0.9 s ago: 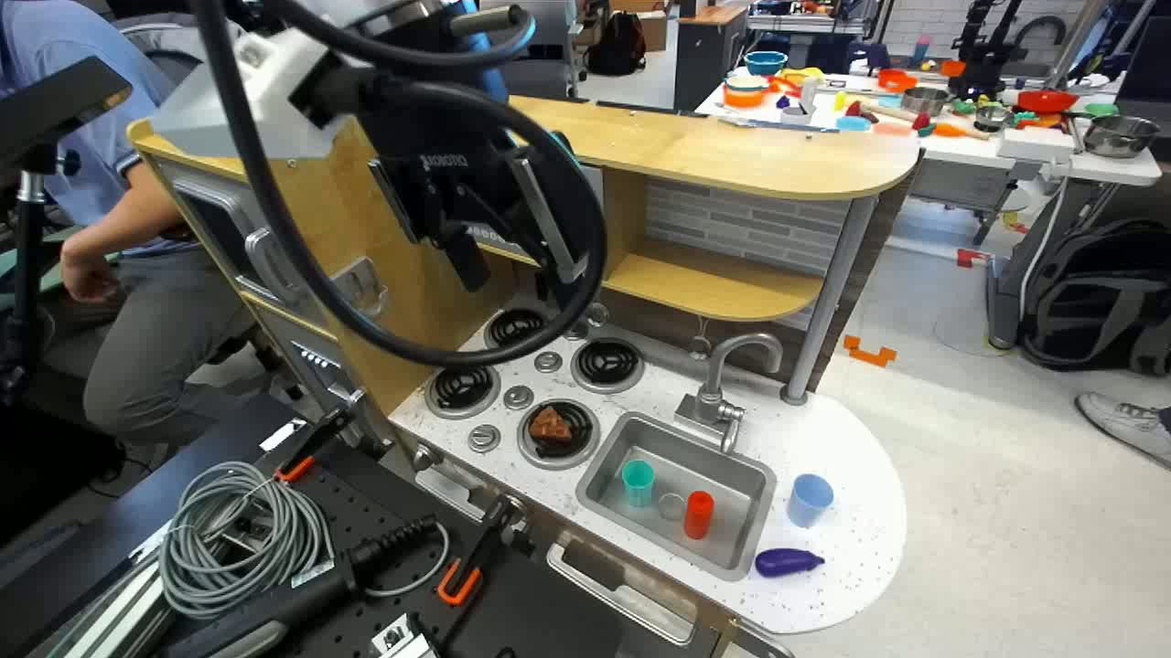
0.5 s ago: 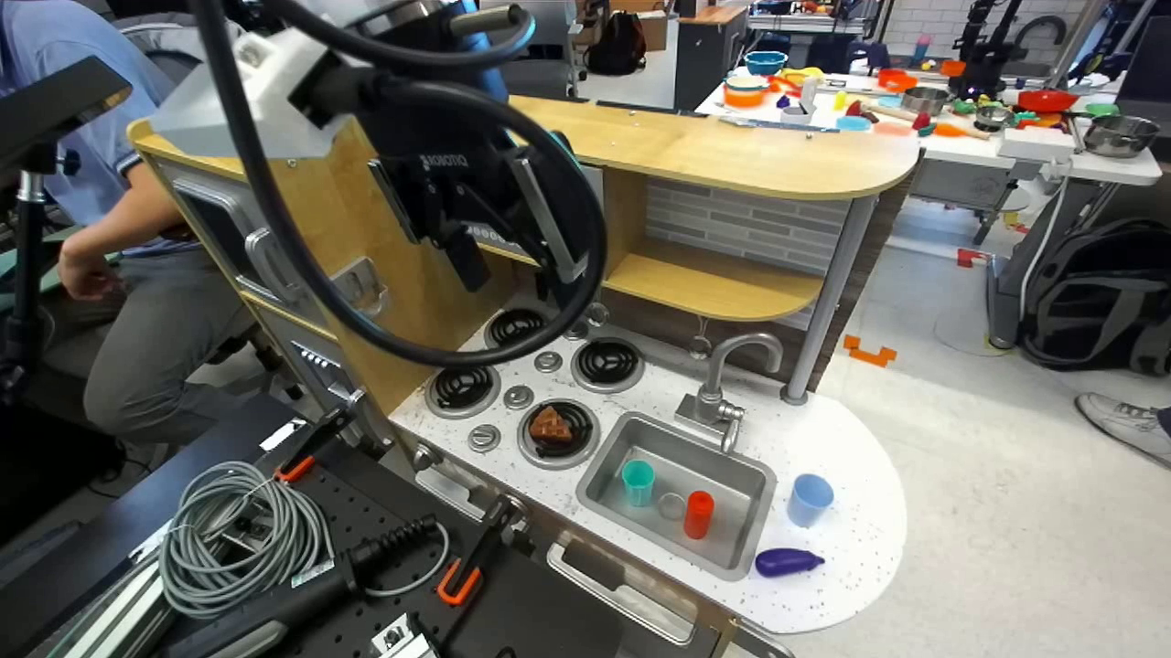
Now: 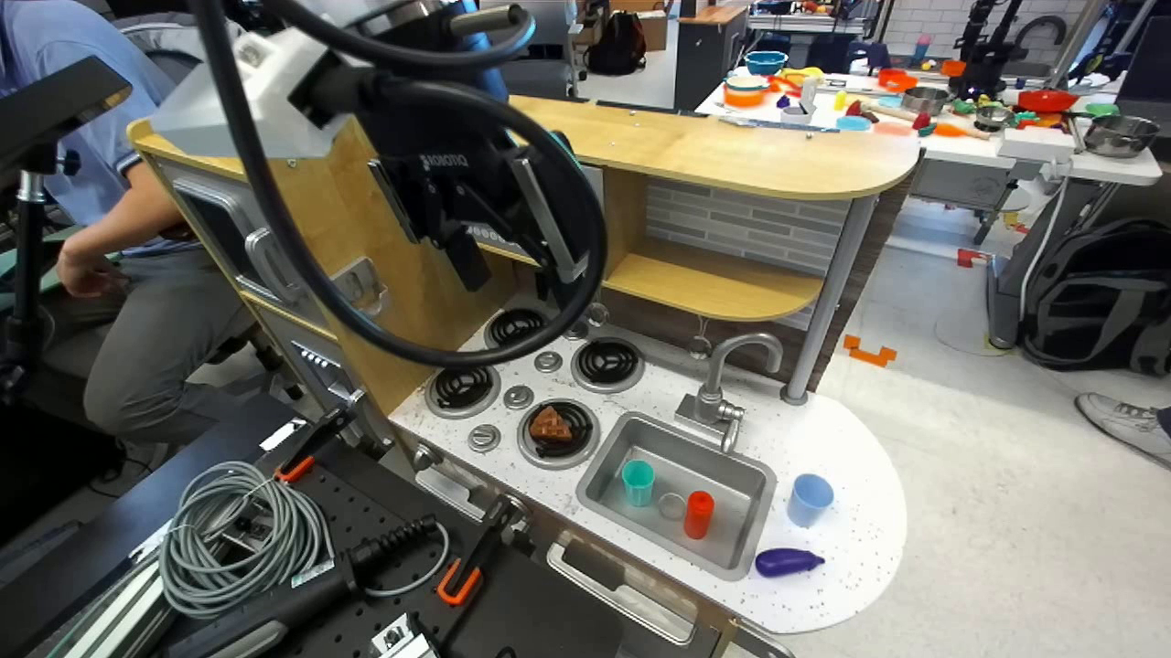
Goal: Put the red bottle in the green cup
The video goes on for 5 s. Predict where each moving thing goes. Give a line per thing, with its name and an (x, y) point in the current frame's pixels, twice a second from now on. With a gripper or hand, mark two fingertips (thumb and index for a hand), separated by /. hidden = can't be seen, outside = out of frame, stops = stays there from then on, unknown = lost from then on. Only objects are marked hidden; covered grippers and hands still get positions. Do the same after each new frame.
human hand on the left: (110, 276)/(102, 298) (103, 269)/(92, 289) (104, 268)/(94, 287) (96, 269)/(92, 290) (69, 276)/(83, 303) (67, 270)/(84, 296) (79, 263)/(87, 288) (79, 260)/(84, 281) outside outside outside
gripper: (578, 306)/(488, 287) (578, 306)/(488, 287) (578, 306)/(488, 287) (578, 307)/(488, 288) (639, 357)/(538, 337) (672, 478)/(578, 448) (698, 535)/(619, 506) (731, 548)/(659, 524) (744, 526)/(676, 505) (744, 517)/(680, 498) (730, 517)/(680, 502)

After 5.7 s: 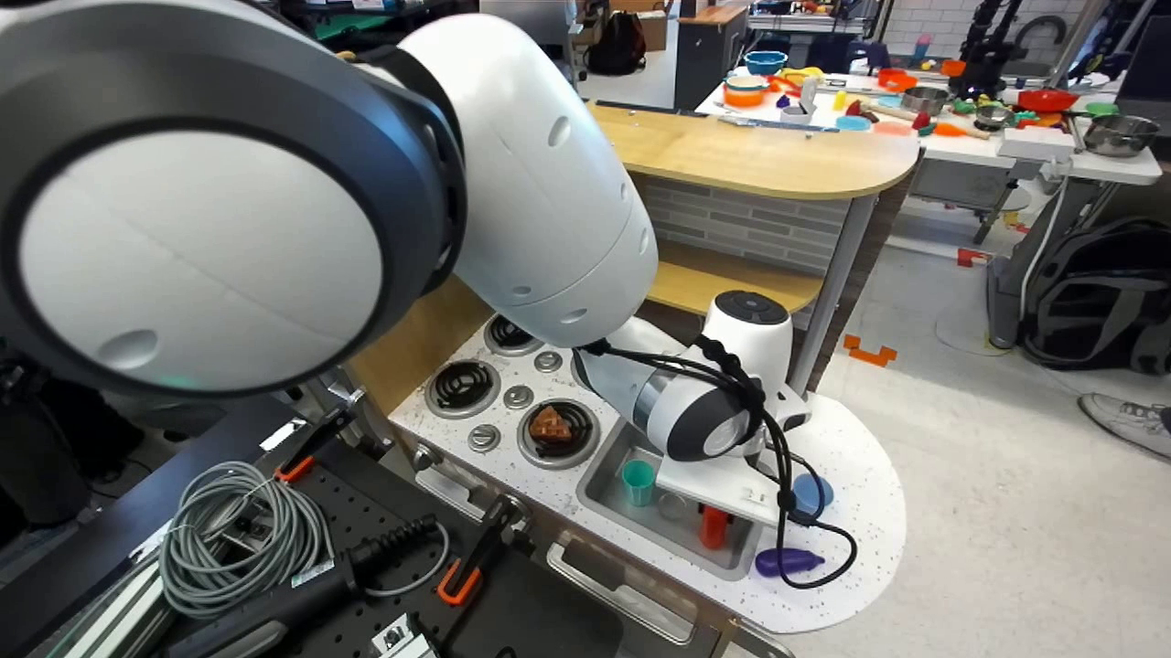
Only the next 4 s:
red bottle: (714, 525) (710, 496) (689, 449) (658, 434) (643, 442) (632, 454) (629, 472) (630, 483) hidden
human hand on the left: outside outside (42, 288)/(53, 318) (45, 298)/(68, 315) (59, 299)/(75, 318) stops
gripper: (731, 518)/(706, 510) (728, 490)/(702, 482) (707, 442)/(681, 433) (676, 431)/(650, 421) (656, 437)/(631, 429) (649, 444)/(624, 438) (644, 461)/(619, 457) (661, 462)/(630, 457) (703, 483)/(640, 470)

